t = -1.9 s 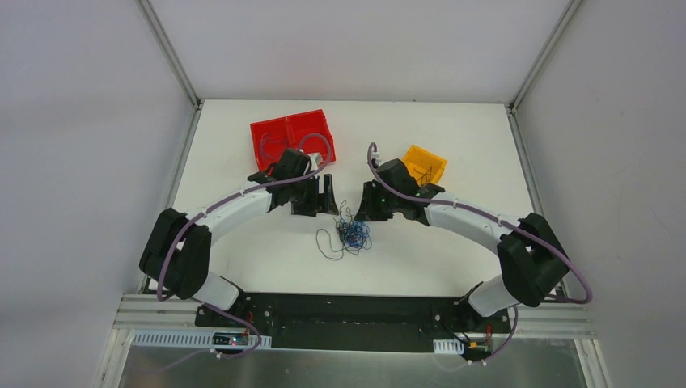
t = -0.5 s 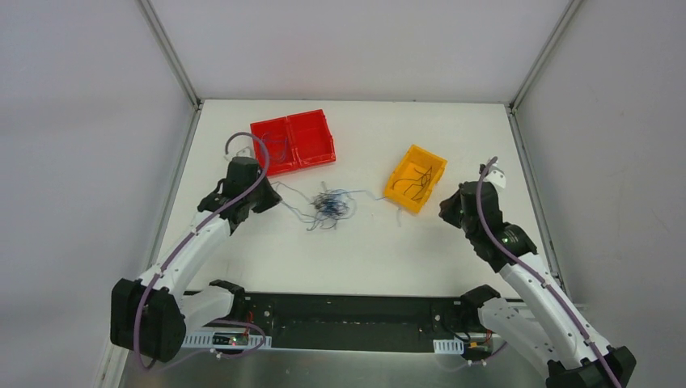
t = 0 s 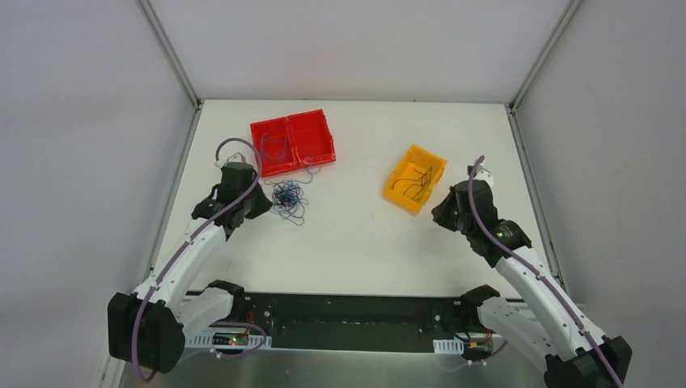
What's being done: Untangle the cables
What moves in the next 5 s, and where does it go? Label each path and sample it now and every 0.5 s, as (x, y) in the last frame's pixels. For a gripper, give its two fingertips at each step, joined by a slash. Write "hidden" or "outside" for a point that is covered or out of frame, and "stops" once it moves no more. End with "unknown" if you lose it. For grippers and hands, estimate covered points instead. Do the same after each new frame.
light blue cable: (290, 194) (300, 197) (343, 211) (360, 220) (360, 224) (337, 204) (333, 211) (337, 220) (338, 222) (335, 221) (322, 217)
dark purple cable: (286, 200) (295, 201) (342, 224) (352, 231) (349, 229) (335, 212) (330, 218) (333, 227) (334, 229) (332, 229) (323, 224)
thin black cable: (286, 196) (295, 198) (343, 216) (357, 223) (357, 221) (358, 205) (352, 214) (348, 225) (346, 230) (344, 229) (343, 218)
thin black cable: (286, 196) (295, 198) (343, 216) (357, 223) (356, 221) (353, 204) (344, 214) (345, 226) (345, 229) (342, 228) (331, 217)
robot's left gripper: (270, 203)/(270, 203) (303, 208)/(303, 208) (332, 200)/(336, 201) (319, 206)/(341, 207) (347, 215)/(358, 215) (334, 202)/(334, 202) (315, 205)/(315, 205) (327, 211)/(327, 211) (327, 209)/(327, 209) (326, 209)/(326, 209) (313, 209)/(313, 209)
robot's right gripper: (434, 210)/(434, 210) (400, 218)/(400, 218) (379, 217)/(395, 218) (371, 217)/(388, 218) (362, 220)/(374, 221) (395, 210)/(395, 210) (425, 211)/(426, 211) (377, 218)/(398, 219) (342, 221)/(365, 223) (340, 213)/(347, 214) (366, 206)/(366, 206)

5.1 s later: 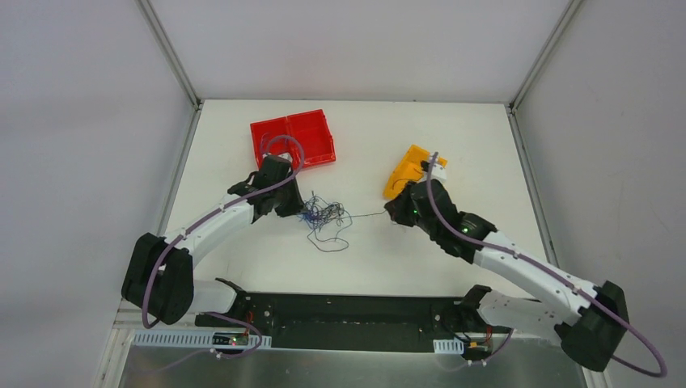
light blue cable: (317, 215) (301, 222) (279, 217) (281, 218) (284, 216) (289, 214) (292, 214) (294, 214) (294, 216) (281, 223) (280, 224)
dark purple cable: (319, 222) (299, 226) (272, 222) (277, 225) (281, 224) (285, 223) (287, 223) (289, 223) (288, 225) (276, 232) (275, 233)
thin black cable: (342, 214) (373, 220) (376, 224) (359, 234) (359, 249) (359, 255) (361, 254) (360, 253) (357, 251) (325, 202) (317, 157)
thin black cable: (327, 212) (309, 221) (285, 220) (287, 221) (289, 219) (292, 218) (295, 217) (297, 217) (296, 220) (282, 227) (281, 227)
robot's left gripper: (307, 209)/(307, 209) (286, 212)/(286, 212) (261, 213)/(261, 213) (266, 210)/(266, 210) (271, 208)/(271, 208) (270, 205)/(270, 205) (276, 204)/(276, 204) (278, 205)/(278, 205) (276, 208)/(276, 208) (259, 220)/(259, 220) (258, 220)/(258, 220)
robot's right gripper: (387, 205)/(387, 205) (438, 209)/(438, 209) (455, 209)/(455, 209) (418, 216)/(418, 216) (392, 224)/(408, 226) (345, 235)/(363, 228) (354, 223)/(384, 219) (351, 233)/(380, 227) (366, 227)/(366, 227) (339, 188)/(339, 188) (317, 112)/(317, 112)

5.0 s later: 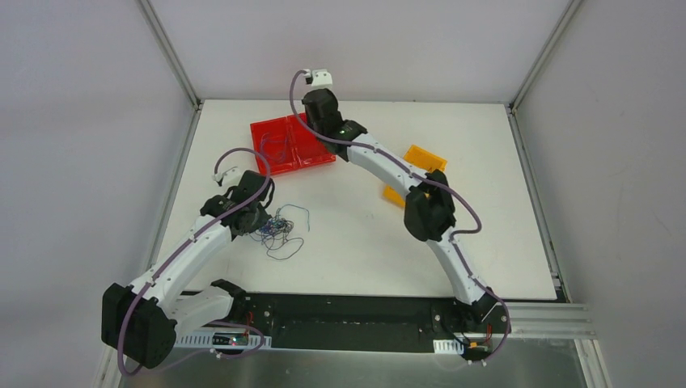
red two-compartment bin: (293, 141) (293, 141) (308, 147) (324, 160) (326, 162) stops
thin black cable: (316, 153) (311, 156) (326, 165) (343, 185) (353, 186) (359, 161) (355, 148) (344, 152) (344, 159) (347, 163) (350, 166)
robot's left gripper: (258, 221)/(258, 221) (260, 223)/(260, 223) (260, 223)/(260, 223) (259, 220)/(259, 220) (260, 222)/(260, 222) (270, 218)/(270, 218) stops
robot's right gripper: (316, 112)/(316, 112) (309, 134)/(309, 134) (333, 154)/(333, 154) (357, 179)/(357, 179) (364, 165)/(364, 165) (372, 130)/(372, 130) (372, 116)/(372, 116) (346, 152)/(346, 152) (355, 159)/(355, 159) (352, 169)/(352, 169) (348, 167)/(356, 165)

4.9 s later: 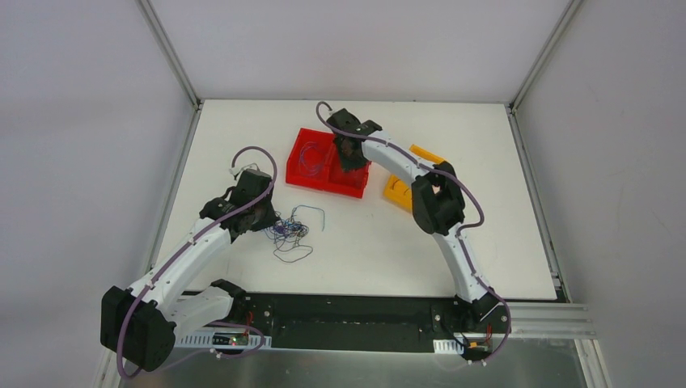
light blue cable: (293, 224) (293, 224) (293, 225) (296, 227) (296, 227) (296, 227) (300, 227) (312, 229) (339, 234) (345, 234) (344, 232)
dark purple cable: (285, 235) (285, 235) (286, 235) (288, 238) (288, 238) (288, 238) (292, 238) (302, 238) (325, 238) (335, 234) (334, 232)
thin black cable: (294, 229) (294, 229) (294, 230) (298, 233) (298, 233) (298, 233) (302, 234) (313, 235) (338, 237) (347, 240) (345, 237)
robot's left gripper: (274, 219)/(274, 219) (274, 219)/(274, 219) (274, 220)/(274, 220) (277, 222)/(277, 222) (277, 222)/(277, 222) (277, 222)/(277, 222) (282, 221)/(282, 221) (295, 221)/(295, 221) (321, 219)/(321, 219) (334, 218)/(334, 218) (333, 214)/(333, 214)
robot's right gripper: (349, 170)/(355, 168) (342, 152)/(365, 148) (358, 148)/(377, 149) (341, 166)/(353, 165) (353, 177)/(353, 177) (352, 175)/(357, 174) (344, 151)/(364, 149) (359, 169)/(384, 166) (358, 218)/(375, 214) (349, 236)/(359, 229) (346, 240)/(360, 231)

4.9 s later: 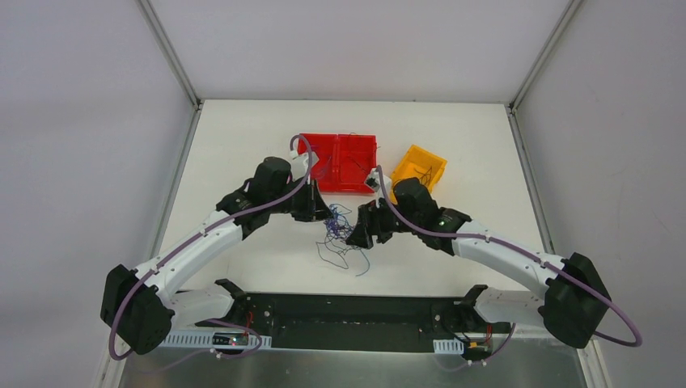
light blue cable: (344, 233) (344, 230) (343, 228) (372, 223) (390, 216) (391, 222) (332, 266) (325, 275) (325, 275) (324, 275) (309, 250)
dark purple cable: (334, 233) (333, 229) (326, 225) (297, 228) (277, 233) (263, 235) (288, 236) stops
thin black cable: (345, 238) (346, 234) (350, 230) (377, 221) (393, 220) (400, 227) (344, 261) (346, 274) (346, 274) (347, 274) (359, 267)
robot's left gripper: (334, 214)/(334, 214) (332, 212)/(332, 212) (325, 210)/(325, 210) (278, 216)/(278, 216) (257, 221)/(257, 221) (255, 218)/(255, 218) (281, 210)/(305, 206) (315, 228)/(333, 229) (321, 254)/(338, 258) (323, 264)/(333, 266) (315, 242)/(315, 242)
robot's right gripper: (346, 241)/(359, 232) (351, 239)/(363, 237) (356, 237)/(356, 237) (415, 226)/(415, 226) (439, 223)/(439, 223) (416, 225)/(416, 225) (363, 244)/(368, 242) (361, 251)/(372, 247) (354, 275)/(367, 269) (363, 270)/(363, 270) (380, 241)/(380, 241)

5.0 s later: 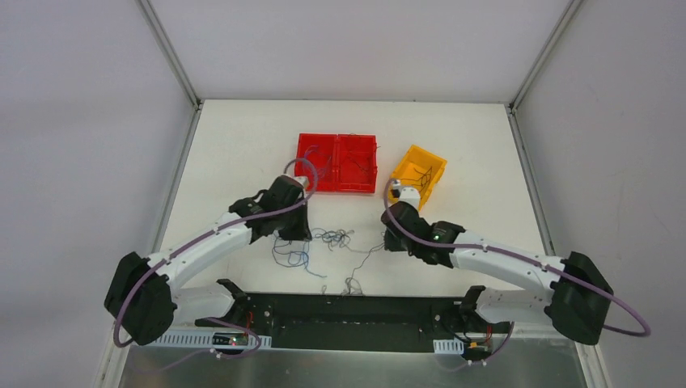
light blue cable: (308, 248) (282, 230) (280, 229) (277, 228) (277, 228) (277, 228) (279, 229) (306, 237) (323, 233) stops
dark purple cable: (286, 237) (280, 236) (276, 236) stops
thin black cable: (360, 266) (387, 224) (387, 188) (383, 159) (359, 164) (355, 169) stops
robot's left gripper: (310, 236)/(310, 236) (269, 222)/(269, 222) (267, 220)/(267, 220) (266, 219)/(266, 219) (267, 218)/(267, 218) (267, 218)/(267, 218) (277, 221)/(277, 221) (312, 223)/(312, 223) (324, 220)/(324, 220) (329, 221)/(329, 221) (328, 215)/(328, 215)
robot's right gripper: (386, 237)/(386, 237) (441, 212)/(441, 212) (429, 171)/(429, 171) (401, 128)/(401, 128) (375, 142)/(375, 142) (363, 166)/(363, 166) (359, 156)/(368, 155) (369, 172)/(388, 169) (349, 228)/(368, 216) (335, 243)/(349, 225) (342, 231)/(342, 231)

